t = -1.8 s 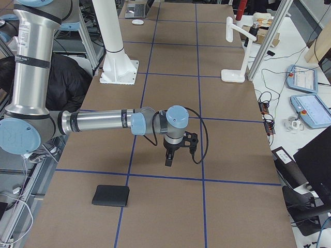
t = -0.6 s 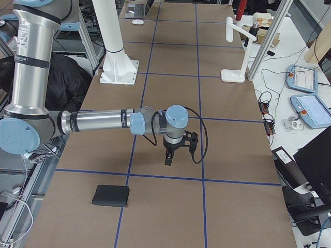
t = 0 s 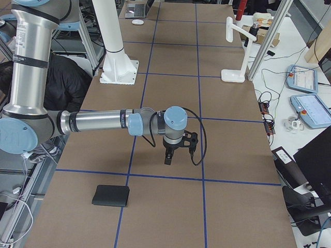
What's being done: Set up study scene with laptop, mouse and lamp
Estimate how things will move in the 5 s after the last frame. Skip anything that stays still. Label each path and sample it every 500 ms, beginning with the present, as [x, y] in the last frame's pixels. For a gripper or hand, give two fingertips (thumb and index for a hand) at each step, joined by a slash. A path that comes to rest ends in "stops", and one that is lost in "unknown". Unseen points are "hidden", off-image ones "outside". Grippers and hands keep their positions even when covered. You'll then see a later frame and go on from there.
robot's right gripper: [171, 145]/[168, 161] [175, 142]/[172, 159] [177, 144]/[174, 161] [177, 144]/[174, 160] [177, 143]/[174, 160] [177, 143]/[174, 159] [177, 141]/[175, 158] [177, 141]/[175, 158] [176, 142]/[173, 158] [176, 139]/[173, 156] [179, 136]/[176, 153]

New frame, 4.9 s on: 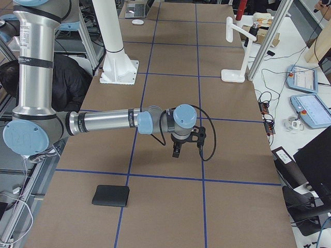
grey laptop: [139, 8] [139, 8] [139, 8] [139, 8] [139, 8] [139, 8] [138, 8] [141, 7] [144, 6] [150, 6] [157, 5]

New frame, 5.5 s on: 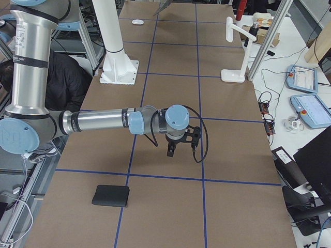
grey laptop: [164, 5] [169, 14] [172, 22] [171, 30] [169, 38] [172, 43] [175, 48] [177, 50] [178, 53] [179, 55] [180, 55]
robot's left gripper: outside outside outside [185, 2]/[185, 2] [182, 11]/[183, 11] [185, 18]/[186, 18] [190, 23]/[190, 23] [191, 28]/[191, 28] [195, 33]/[195, 33] [196, 37]/[196, 37] [195, 38]/[197, 39]

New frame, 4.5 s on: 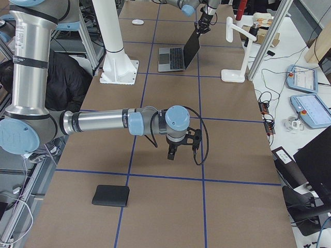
robot's left gripper: [196, 37]/[196, 37] [195, 38]/[197, 39] [192, 35]/[202, 38] [194, 28]/[205, 30] [190, 20]/[200, 23] [186, 16]/[196, 20] [186, 14]/[195, 17] [187, 13]/[195, 17] [187, 13]/[195, 17] [187, 13]/[195, 17] [186, 15]/[194, 19]
robot's right gripper: [176, 138]/[172, 155] [176, 138]/[172, 155] [176, 137]/[172, 155] [175, 137]/[172, 154] [172, 140]/[168, 157] [151, 155]/[151, 173] [134, 173]/[138, 191] [128, 176]/[135, 192] [126, 179]/[133, 194] [122, 181]/[130, 197] [120, 182]/[128, 197]

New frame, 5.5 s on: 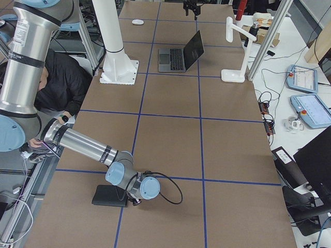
black mouse pad: [111, 196] [108, 195] [106, 195] [107, 195] [107, 195] [113, 188] [124, 172] [139, 148] [147, 130] [153, 114] [159, 97]
human hand on the right: [54, 120]/[52, 126] [53, 119]/[51, 125] [52, 119]/[50, 125] [53, 119]/[50, 125] [53, 120]/[50, 126] [53, 120]/[51, 126] outside outside outside outside [46, 121]/[39, 130]
robot's left gripper: [186, 15]/[194, 19] [186, 15]/[194, 19] [186, 16]/[194, 20] [186, 17]/[193, 22] [185, 18]/[193, 22] [185, 18]/[193, 22] [185, 18]/[193, 22] [186, 17]/[192, 22] [185, 12]/[188, 19] [184, 7]/[185, 14] outside/[187, 7]
robot's right gripper: [122, 182]/[130, 198] [120, 184]/[128, 199] [119, 189]/[123, 197] [118, 193]/[118, 195] [119, 194]/[119, 194] [124, 183]/[124, 183] [134, 158]/[134, 158] [146, 137]/[146, 137] [156, 117]/[156, 117] [164, 96]/[164, 96] [165, 86]/[165, 86]

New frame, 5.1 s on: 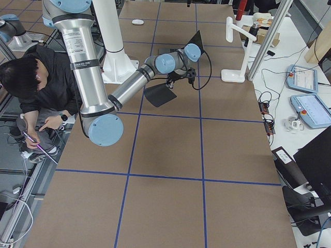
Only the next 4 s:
black mouse pad: [160, 95] [164, 92] [169, 89] [172, 87] [173, 86] [173, 87] stops
human hand on the left: [39, 142]/[36, 148] [41, 140]/[38, 147] [43, 138]/[40, 145] [45, 137]/[42, 143] stops
human hand on the right: [46, 121]/[39, 130] [48, 121]/[45, 130] [50, 121]/[51, 129] [51, 122]/[54, 129] [44, 126]/[44, 133] [41, 125]/[39, 132] stops
robot's right gripper: [165, 86]/[165, 86] [167, 80]/[167, 80] [173, 78]/[173, 78] [179, 76]/[179, 76] [181, 76]/[181, 76] [181, 79]/[181, 79] [181, 80]/[181, 80] [182, 77]/[182, 82] [189, 73]/[189, 83]

